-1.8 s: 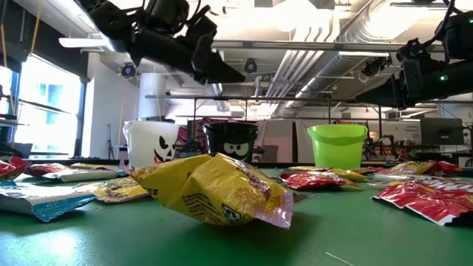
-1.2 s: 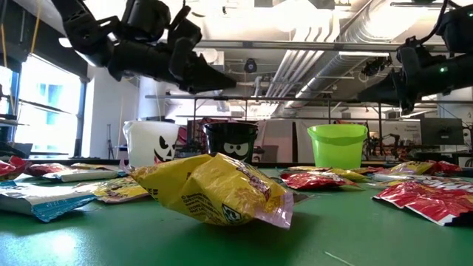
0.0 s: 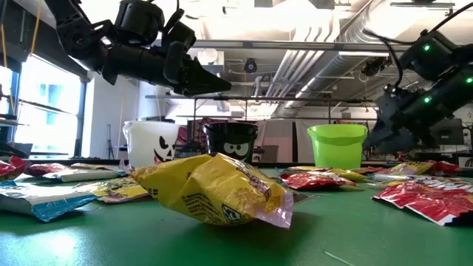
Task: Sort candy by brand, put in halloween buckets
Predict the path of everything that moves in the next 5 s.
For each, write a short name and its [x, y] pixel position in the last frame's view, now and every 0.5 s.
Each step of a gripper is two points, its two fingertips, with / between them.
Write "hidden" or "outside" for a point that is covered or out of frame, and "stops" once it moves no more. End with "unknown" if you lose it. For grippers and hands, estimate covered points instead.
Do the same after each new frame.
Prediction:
red candy packet: [369, 171] [361, 166] [353, 162] [346, 154] [346, 156] [349, 167] [350, 173] stops
robot's left gripper: [231, 87]/[231, 87] [231, 87]/[231, 87] [229, 91]/[229, 91] [214, 97]/[214, 97] [215, 96]/[215, 96] [215, 96]/[215, 96] [214, 99]/[214, 99] [214, 100]/[214, 100] [214, 100]/[214, 100] [214, 100]/[214, 100] [212, 105]/[212, 105]
robot's right gripper: [364, 147]/[377, 154] [371, 164]/[387, 170] [375, 172]/[378, 173] [346, 137]/[346, 137] [335, 118]/[335, 118] [349, 146]/[351, 147] [351, 172]/[351, 169] [344, 170]/[344, 170] [334, 148]/[334, 148] [353, 160]/[362, 161] [354, 164]/[364, 168]

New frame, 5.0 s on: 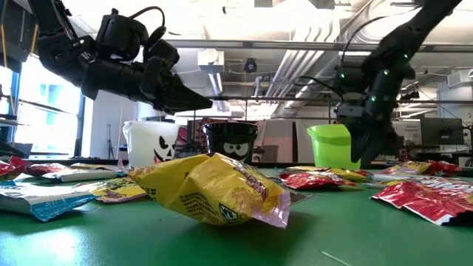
red candy packet: [353, 173] [350, 172] [348, 172] [335, 170] [314, 169] [307, 169] [307, 169] [306, 169] [305, 168] [293, 170] [279, 173]
robot's right gripper: [354, 164]/[364, 168] [349, 166]/[357, 176] [352, 169]/[352, 169] [330, 152]/[330, 152] [298, 107]/[298, 107] [323, 135]/[329, 143] [335, 157]/[343, 168] [325, 162]/[336, 175] [321, 162]/[323, 165] [315, 157]/[315, 157] [281, 118]/[281, 118]

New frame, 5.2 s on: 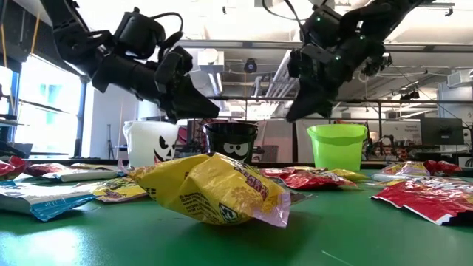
red candy packet: [279, 174] [279, 174] [279, 174] [276, 173] [272, 173] [268, 167] [262, 152] [251, 131] [238, 125] [231, 122] hidden
robot's left gripper: [218, 116]/[219, 112] [237, 139]/[237, 139] [242, 168]/[246, 164] [247, 175]/[255, 164] [251, 171]/[258, 160] [254, 163]/[256, 160] [251, 154]/[251, 154] [238, 97]/[238, 97] [227, 107]/[227, 107] [226, 121]/[228, 119] [230, 110]/[234, 108]
robot's right gripper: [289, 120]/[289, 121] [300, 151]/[302, 155] [298, 175]/[298, 176] [291, 177]/[291, 177] [289, 176]/[289, 176] [288, 176]/[288, 176] [289, 175]/[289, 175] [288, 171]/[288, 171] [281, 166]/[281, 166] [282, 167]/[282, 167] [289, 155]/[290, 156]

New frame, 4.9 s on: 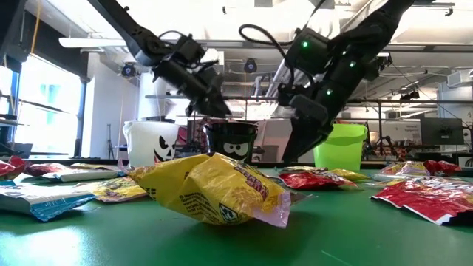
red candy packet: [315, 180] [315, 180] [315, 180] [315, 180] [315, 180] [315, 180] [315, 180] [315, 180] [315, 180] [316, 180] [299, 173]
robot's left gripper: [227, 116]/[232, 114] [234, 82]/[234, 81] [228, 83]/[228, 83] [222, 82]/[222, 82] [215, 90]/[215, 89] [217, 83]/[217, 83] [216, 90]/[216, 90] [215, 89]/[215, 88] [215, 89]/[215, 89] [214, 94]/[214, 94] [214, 96]/[213, 96]
robot's right gripper: [285, 161]/[287, 163] [289, 140]/[290, 140] [276, 133]/[276, 133] [301, 125]/[301, 125] [348, 120]/[348, 120] [341, 132]/[342, 136] [320, 117]/[315, 129] [322, 134]/[312, 145] [339, 158]/[322, 165] [332, 165]/[313, 165] [313, 179]/[305, 175]

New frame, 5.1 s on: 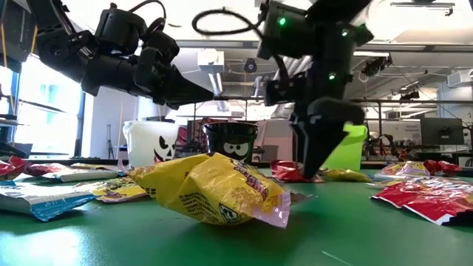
red candy packet: [295, 171] [288, 173] [281, 174] [278, 174] [276, 174] [276, 175] [275, 175] [270, 171] [259, 151] [245, 133] [231, 115]
robot's left gripper: [214, 97]/[213, 97] [213, 99]/[213, 98] [213, 100]/[213, 100] [213, 100]/[213, 100] [213, 101]/[213, 101] [212, 105]/[212, 105] stops
robot's right gripper: [307, 177]/[302, 173] [294, 152]/[290, 148] [299, 176]/[293, 169] [288, 175]/[286, 169] [289, 163]/[278, 156] [271, 168]/[264, 161] [272, 185]/[266, 178] [263, 170]/[263, 170] [260, 129]/[260, 129] [243, 101]/[243, 101] [230, 94]/[230, 94]

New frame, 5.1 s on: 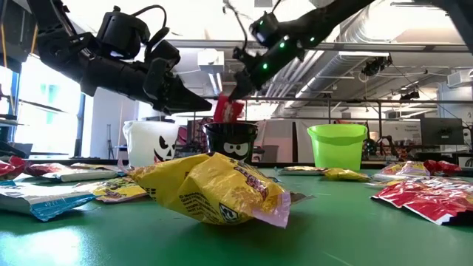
robot's left gripper: [212, 108]/[212, 108] [211, 111]/[211, 111] [210, 112]/[210, 112] [204, 93]/[204, 93] [173, 88]/[173, 88] [93, 125]/[88, 123] [53, 141]/[35, 139] [45, 165]/[29, 170] [63, 164]/[63, 164] [103, 121]/[102, 121] [86, 152]/[75, 161]
robot's right gripper: [229, 101]/[229, 101] [233, 127]/[233, 127] [232, 126]/[235, 126] [223, 102]/[223, 102] [236, 93]/[236, 93] [276, 91]/[276, 91] [278, 95]/[278, 95] [279, 95]/[279, 95] [278, 95]/[278, 95] [275, 95]/[276, 95] [280, 98]/[284, 99]

